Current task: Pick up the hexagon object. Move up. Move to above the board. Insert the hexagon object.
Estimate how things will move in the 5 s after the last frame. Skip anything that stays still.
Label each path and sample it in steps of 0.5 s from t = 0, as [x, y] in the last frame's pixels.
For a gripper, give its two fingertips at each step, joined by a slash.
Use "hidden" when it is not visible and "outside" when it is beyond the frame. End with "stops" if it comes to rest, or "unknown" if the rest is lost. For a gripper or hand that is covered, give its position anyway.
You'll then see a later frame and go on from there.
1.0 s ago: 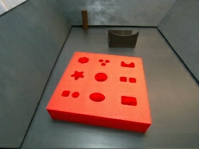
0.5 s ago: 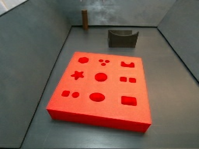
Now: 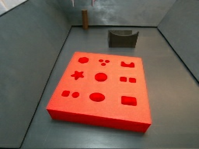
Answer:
brown hexagonal peg: [85, 20] [85, 20] [85, 20] [85, 19] [84, 17] [85, 11] [86, 5] hidden hidden hidden hidden
gripper: [92, 6]/[76, 6] [92, 11]/[77, 12] [93, 17]/[78, 18] [88, 17]/[81, 18] [88, 17]/[81, 18] [89, 13]/[82, 14] [89, 4]/[82, 5] outside outside outside outside

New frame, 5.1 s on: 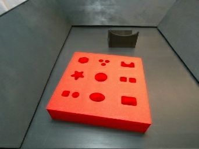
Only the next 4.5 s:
brown hexagonal peg: hidden hidden hidden hidden [86, 0] [86, 11] [87, 30] [87, 41] [85, 45] [86, 47]
gripper: outside outside outside outside outside [94, 9]/[79, 7] [96, 29]/[82, 28] [94, 43]/[82, 41] [90, 43]/[78, 42] [94, 45]/[82, 45]

